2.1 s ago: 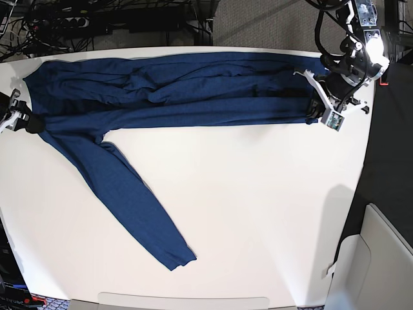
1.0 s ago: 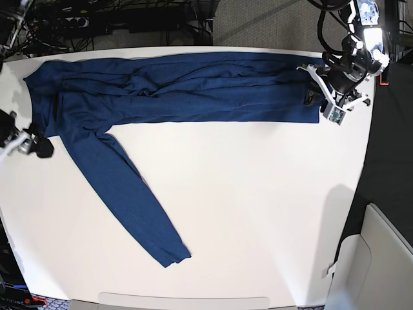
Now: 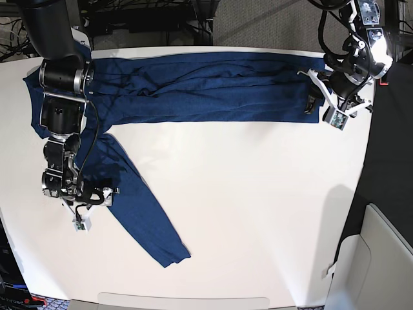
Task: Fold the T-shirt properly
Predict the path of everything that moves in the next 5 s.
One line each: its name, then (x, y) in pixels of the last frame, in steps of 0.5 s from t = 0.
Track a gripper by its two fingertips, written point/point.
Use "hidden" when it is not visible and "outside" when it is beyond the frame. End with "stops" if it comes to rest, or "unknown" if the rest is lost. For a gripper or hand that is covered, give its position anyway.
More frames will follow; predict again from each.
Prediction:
navy blue long-sleeved T-shirt: (157, 112) (158, 110) (159, 108) (165, 101) (169, 96) (170, 93) stops
robot's left gripper: (323, 116)/(308, 109) (322, 116)/(308, 109) (322, 116)/(308, 109) (320, 115)/(305, 108) (315, 113)/(300, 106) (313, 112)/(298, 106) (310, 112)/(295, 105) (310, 111)/(295, 105) (310, 110)/(295, 103) (326, 110)/(311, 105) (344, 105)/(329, 101)
robot's right gripper: (113, 196)/(92, 196) (138, 179)/(133, 181) (163, 174)/(161, 175) (167, 121)/(166, 122) (200, 104)/(199, 106) (209, 73)/(205, 80) (165, 133)/(152, 145) (180, 129)/(166, 140) (200, 126)/(200, 126) (259, 115)/(258, 116) (285, 103)/(285, 104)

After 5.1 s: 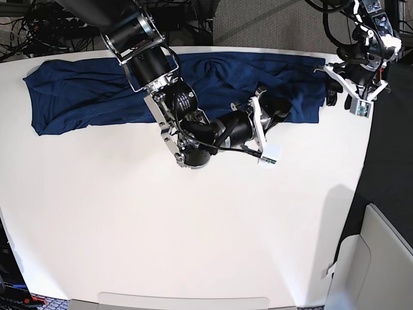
navy blue long-sleeved T-shirt: (171, 90) (171, 90) (171, 90) (171, 90) (171, 90) (171, 90) (180, 94) (178, 96) (166, 95) (157, 95) (152, 94)
robot's left gripper: (344, 105)/(329, 102) (345, 103)/(327, 98) (344, 105)/(325, 98) (328, 91)/(311, 86) (314, 94)/(301, 93) (304, 89)/(300, 88) (321, 117)/(319, 116) (312, 129)/(309, 128) (244, 119)/(241, 117) (194, 116)/(191, 113) (176, 114)/(174, 111)
robot's right gripper: (285, 101)/(284, 105) (250, 127)/(243, 139) (159, 117)/(150, 129) (134, 117)/(124, 127) (134, 117)/(125, 127) (132, 117)/(123, 127) (110, 115)/(103, 122) (105, 116)/(98, 122) (108, 116)/(101, 121) (111, 115)/(104, 121) (114, 115)/(107, 121)

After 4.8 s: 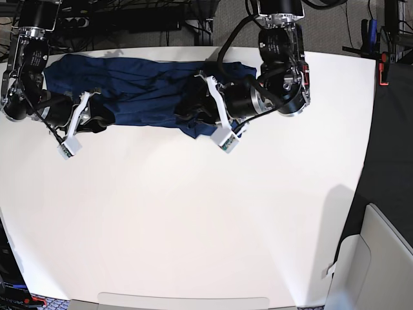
robot's left gripper: (182, 115)/(179, 112) (166, 109)/(162, 103) (219, 132)/(209, 122) (225, 110)/(216, 100) (188, 111)/(180, 101) (186, 108)/(177, 99) (163, 101)/(156, 92) (152, 131)/(144, 121) (207, 106)/(200, 96) (181, 79)/(175, 68) (214, 99)/(207, 89)
robot's right gripper: (113, 115)/(106, 121) (116, 117)/(109, 122) (116, 118)/(109, 123) (112, 118)/(105, 123) (136, 118)/(129, 125) (136, 127)/(129, 134) (122, 132)/(114, 138) (119, 127)/(111, 133) (114, 127)/(107, 133) stops

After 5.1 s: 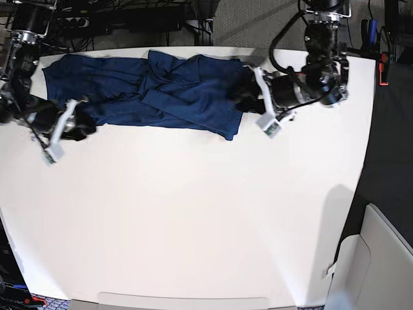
navy blue long-sleeved T-shirt: (150, 92) (150, 92) (150, 92) (152, 92) (155, 92) (163, 93) (180, 95) (198, 98) (215, 101) stops
robot's left gripper: (234, 104)/(225, 95) (262, 107)/(253, 100) (260, 97)/(251, 91) (256, 96)/(248, 90) (256, 96)/(248, 90) (256, 96)/(248, 90) (257, 96)/(248, 90) (257, 96)/(248, 90) (254, 95)/(245, 89) (254, 97)/(245, 91) (278, 109)/(268, 104)
robot's right gripper: (98, 125)/(90, 131) (60, 103)/(52, 107) (56, 87)/(40, 95) (45, 78)/(31, 82) (69, 88)/(56, 89) (98, 86)/(86, 89) (109, 104)/(107, 105) (186, 117)/(184, 119) (241, 120)/(240, 122) (259, 99)/(254, 108) (175, 152)/(168, 158)

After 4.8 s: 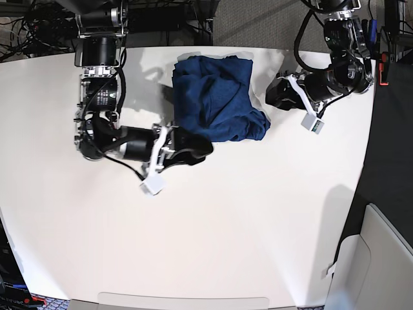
navy blue long-sleeved T-shirt: (217, 99) (217, 99) (217, 99) (217, 99) (217, 99) (217, 99) (217, 99) (219, 99) (225, 99) (228, 99) (228, 99)
robot's left gripper: (277, 104)/(268, 100) (269, 110)/(260, 103) (268, 97)/(259, 90) (282, 99)/(272, 93) (253, 92)/(248, 87) (226, 96)/(218, 87) (229, 97)/(220, 87) (242, 88)/(239, 86) (268, 78)/(265, 75) (305, 87)/(301, 86) (267, 66)/(264, 64)
robot's right gripper: (212, 142)/(205, 149) (190, 132)/(183, 141) (233, 102)/(230, 113) (266, 98)/(264, 109) (201, 143)/(196, 153) (187, 129)/(182, 138) (185, 133)/(179, 141) (185, 132)/(180, 141) (183, 130)/(178, 139) (192, 136)/(186, 146) (209, 154)/(203, 164)

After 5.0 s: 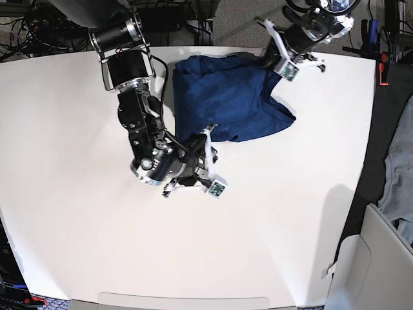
navy blue long-sleeved T-shirt: (228, 99) (228, 99) (228, 110) (225, 130) (227, 149) (225, 155) (218, 153) (172, 152) (127, 156) (110, 161) (110, 161)
robot's left gripper: (267, 66)/(264, 64) (216, 62)/(213, 60) (232, 78)/(230, 75) (250, 103)/(248, 101) (261, 136)/(259, 133) (298, 163)/(295, 161) (322, 131)/(318, 130) (320, 132)/(317, 130) (316, 133)/(313, 132) (315, 127)/(312, 126) (333, 90)/(330, 89)
robot's right gripper: (209, 154)/(203, 164) (230, 141)/(226, 152) (182, 138)/(177, 149) (151, 141)/(146, 151) (208, 154)/(201, 163) (236, 152)/(229, 161) (248, 135)/(242, 143) (183, 134)/(176, 140) (141, 143)/(133, 148) (145, 150)/(138, 157) (122, 92)/(116, 97)

